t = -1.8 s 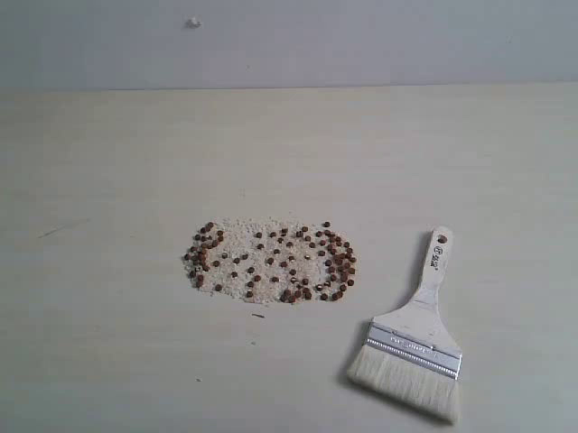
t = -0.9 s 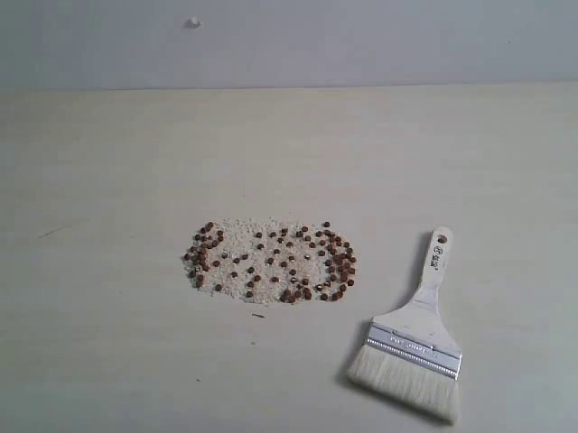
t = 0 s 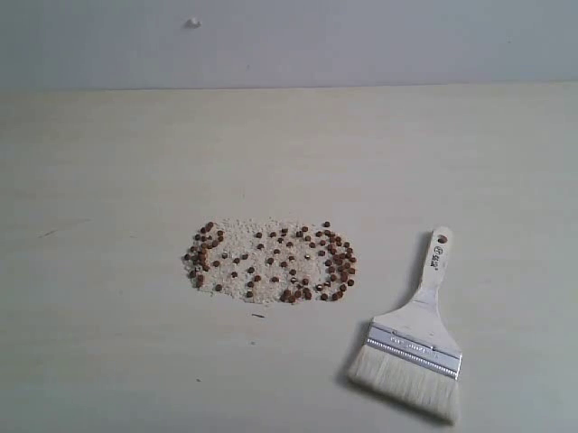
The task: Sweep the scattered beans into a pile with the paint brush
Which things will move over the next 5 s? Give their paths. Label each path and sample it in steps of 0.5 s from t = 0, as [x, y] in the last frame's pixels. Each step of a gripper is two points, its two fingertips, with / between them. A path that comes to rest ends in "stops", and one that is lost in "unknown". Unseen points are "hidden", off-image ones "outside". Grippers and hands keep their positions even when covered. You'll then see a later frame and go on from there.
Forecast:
robot's right gripper: outside outside outside outside outside [476, 127]/[476, 127] [557, 259]/[558, 259] [509, 245]/[509, 245] [394, 157]/[394, 157] [364, 115]/[364, 115] [356, 86]/[356, 86]

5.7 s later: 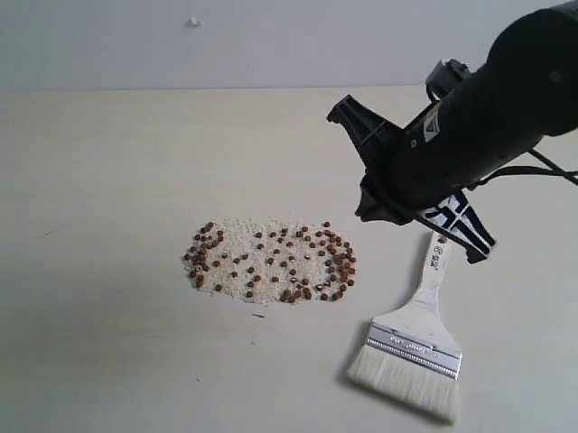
white paint brush: [413, 344] [413, 344] [413, 344] [413, 344] [413, 344] [413, 344] [413, 344] [413, 344] [408, 345] [398, 348] [395, 348]
robot's right gripper: [364, 210]/[364, 211] [423, 251]/[423, 251] [390, 265]/[433, 288] [397, 282]/[444, 304] [393, 284]/[447, 310] [401, 274]/[454, 299] [395, 281]/[448, 305] [396, 289]/[448, 311] [380, 295]/[432, 318] [389, 299]/[421, 313] [390, 300]/[422, 314]

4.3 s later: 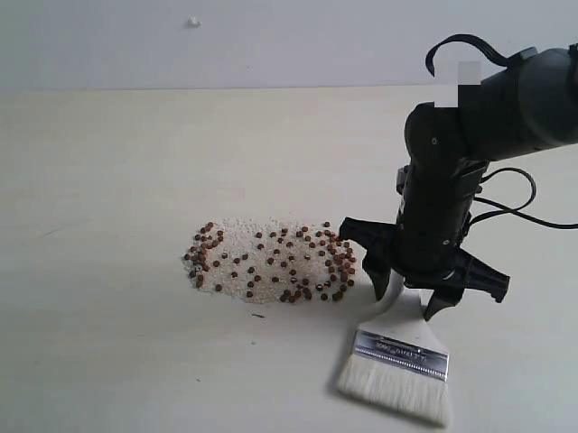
white paint brush: [400, 347] [396, 348] [395, 348] [395, 348] [395, 347] [397, 345] [423, 334] [443, 326] [456, 320] [476, 313] [482, 251]
robot's right gripper: [381, 296]/[429, 316] [390, 300]/[422, 314] [390, 300]/[422, 313] [390, 299]/[422, 313] [390, 299]/[422, 313] [391, 297]/[422, 308] [405, 286]/[437, 290] [409, 285]/[440, 282] [414, 261]/[445, 255] [435, 276]/[465, 265] [449, 225]/[481, 213]

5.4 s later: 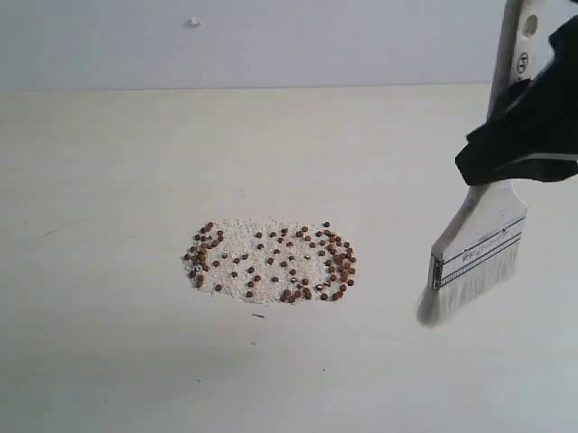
white paint brush: [488, 202] [524, 293] [509, 331] [453, 258] [389, 162] [350, 168] [329, 166] [307, 163] [297, 163] [293, 164] [287, 170]
robot's left gripper: outside outside outside outside outside outside [27, 240]/[50, 254] [174, 214]/[202, 250] [220, 194]/[249, 240] [252, 181]/[281, 225] [253, 189]/[282, 229]
robot's right gripper: [462, 168]/[496, 154] [530, 278]/[544, 233] [502, 310]/[506, 258] [417, 284]/[420, 236] [373, 138]/[399, 115] [336, 132]/[365, 126] [312, 135]/[339, 132] [294, 121]/[321, 119] [286, 142]/[312, 140] [279, 133]/[305, 131] [273, 143]/[298, 140]

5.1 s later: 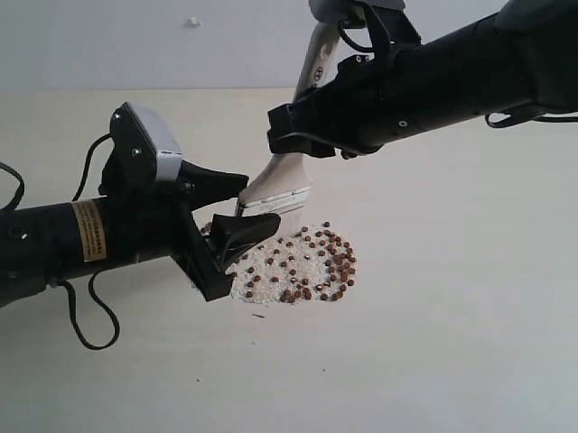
white paint brush: [285, 171] [283, 170] [281, 169] [280, 169] [280, 169] [282, 171] [281, 170] [278, 176] [272, 190] [267, 206] [268, 210]
robot's left gripper: [251, 187]/[281, 226] [259, 194]/[282, 221] [268, 185]/[286, 207] [274, 192]/[282, 202] [278, 192]/[285, 202] [280, 192]/[288, 201] [280, 190]/[288, 198] [286, 190]/[294, 198] [288, 205]/[294, 213] [271, 232]/[275, 242] [271, 234]/[275, 244]
robot's right gripper: [270, 141]/[296, 139] [265, 135]/[291, 133] [265, 135]/[291, 133] [263, 138]/[289, 136] [263, 119]/[297, 117] [297, 84]/[348, 81] [412, 83]/[454, 75] [495, 313]/[509, 293] [500, 310]/[515, 289] [501, 307]/[516, 286] [545, 240]/[562, 232]

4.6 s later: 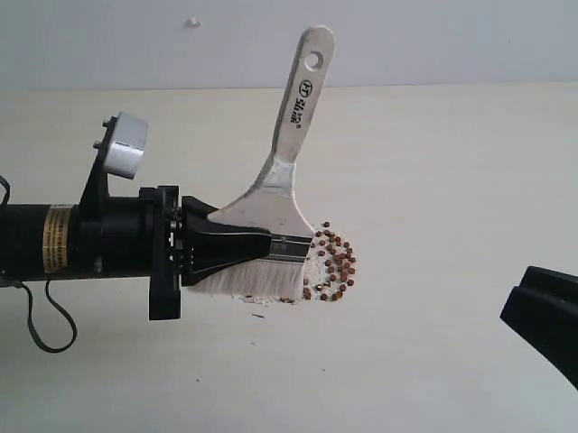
robot's left gripper: [271, 234]/[275, 244] [271, 234]/[275, 244] [271, 233]/[275, 243] [271, 228]/[274, 236] [271, 228]/[274, 236] [271, 228]/[274, 236] [271, 234]/[275, 242] [272, 237]/[275, 246] [272, 238]/[275, 247] [272, 244]/[275, 253] [272, 248]/[275, 257]
robot's right gripper: [503, 303]/[519, 282] [546, 239]/[561, 233] outside [512, 235]/[512, 235] [518, 230]/[518, 230] [546, 212]/[546, 212] [534, 218]/[534, 218] [470, 233]/[470, 233] [462, 224]/[462, 224] [470, 233]/[470, 233] [477, 270]/[477, 270]

